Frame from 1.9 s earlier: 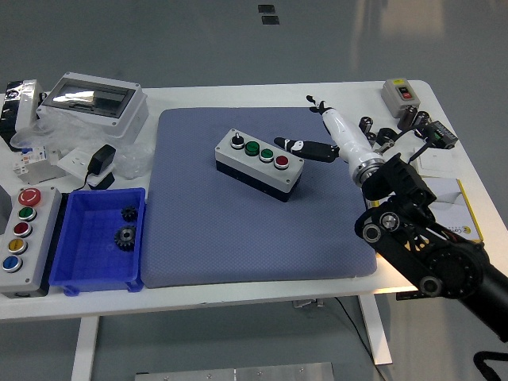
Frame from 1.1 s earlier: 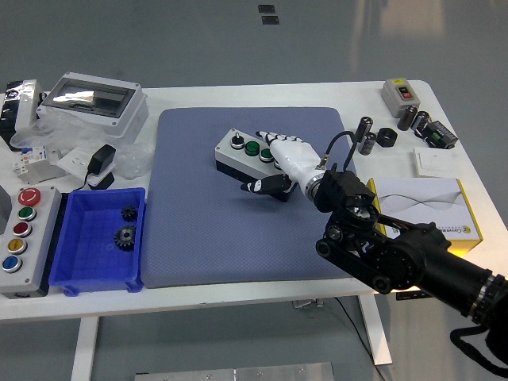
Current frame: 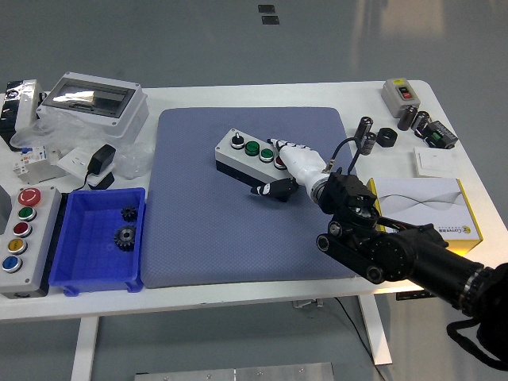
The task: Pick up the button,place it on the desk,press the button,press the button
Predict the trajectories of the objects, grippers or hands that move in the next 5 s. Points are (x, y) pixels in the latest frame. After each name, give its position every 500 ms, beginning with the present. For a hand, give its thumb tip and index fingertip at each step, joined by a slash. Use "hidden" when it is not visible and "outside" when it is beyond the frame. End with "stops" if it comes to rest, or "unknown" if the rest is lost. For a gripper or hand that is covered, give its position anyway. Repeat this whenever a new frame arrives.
grey push-button control box: (259, 165) (258, 167) (259, 169) (259, 183) (258, 220) (260, 226) (263, 219) (268, 217) (272, 216) (275, 213) (277, 212)
white and black robot hand: (252, 190)/(268, 141) (258, 194)/(268, 144) (261, 196)/(269, 147) (267, 207)/(271, 159) (272, 241)/(267, 191) (274, 247)/(268, 197) (276, 241)/(272, 193) (280, 239)/(275, 192) (284, 237)/(275, 189) (289, 234)/(279, 185) (293, 233)/(281, 183)

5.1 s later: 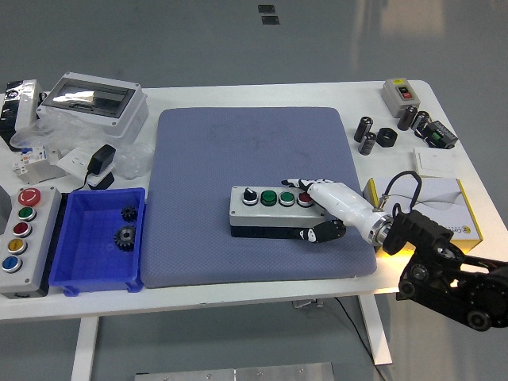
white and black robot hand: (294, 233)/(282, 183) (296, 231)/(285, 179) (299, 228)/(289, 177) (312, 219)/(300, 167) (322, 205)/(301, 158) (318, 205)/(296, 177) (311, 211)/(290, 192) (308, 217)/(290, 197) (316, 184)/(296, 165) (337, 107)/(329, 80) (437, 98)/(442, 83)

